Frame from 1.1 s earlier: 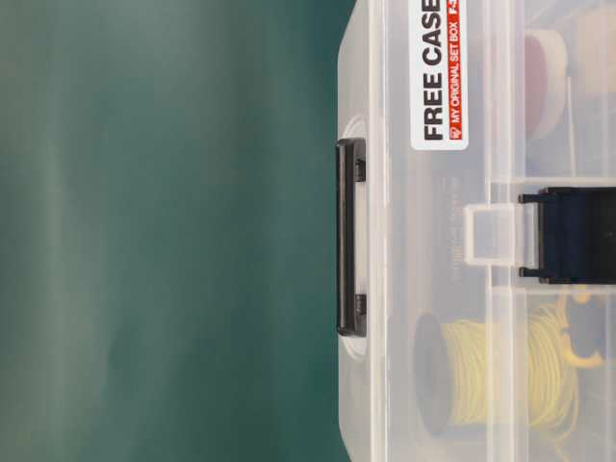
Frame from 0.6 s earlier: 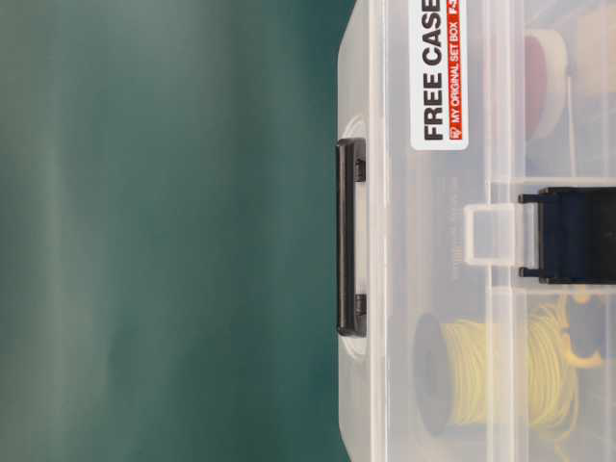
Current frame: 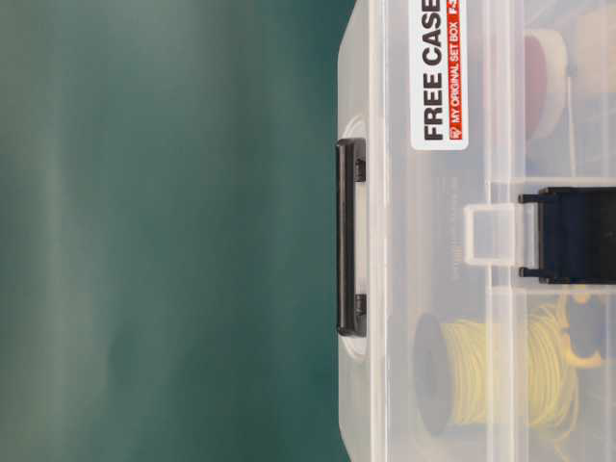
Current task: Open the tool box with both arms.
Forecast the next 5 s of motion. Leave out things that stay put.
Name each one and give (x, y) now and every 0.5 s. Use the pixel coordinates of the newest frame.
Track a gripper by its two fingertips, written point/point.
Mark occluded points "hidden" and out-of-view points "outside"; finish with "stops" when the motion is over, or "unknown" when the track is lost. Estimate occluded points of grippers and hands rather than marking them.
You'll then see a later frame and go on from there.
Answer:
clear plastic toolbox lid with black handle: (423, 233) (423, 233) (423, 235) (423, 236) (420, 236) (397, 236) (362, 238) (343, 238) (323, 236) (306, 236) (299, 239)
right gripper: outside outside outside outside outside outside outside outside outside (241, 21)/(251, 19) (240, 36)/(252, 34)

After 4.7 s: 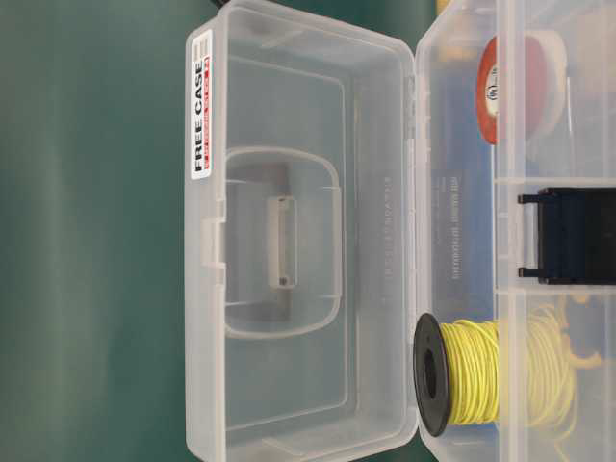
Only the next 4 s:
clear plastic toolbox lid with black handle: (300, 237) (298, 241) (302, 240) (306, 240) (315, 241) (330, 241) (344, 241) stops
left gripper: outside outside (243, 446)/(254, 446) (248, 435)/(261, 435) outside outside outside outside outside
right gripper: (240, 25)/(251, 23) (241, 45)/(253, 43) (244, 49)/(256, 48) (248, 54)/(262, 52) (253, 48)/(267, 46) (260, 31)/(270, 28) (266, 14)/(274, 10) (276, 27)/(285, 21) (273, 5)/(281, 6)

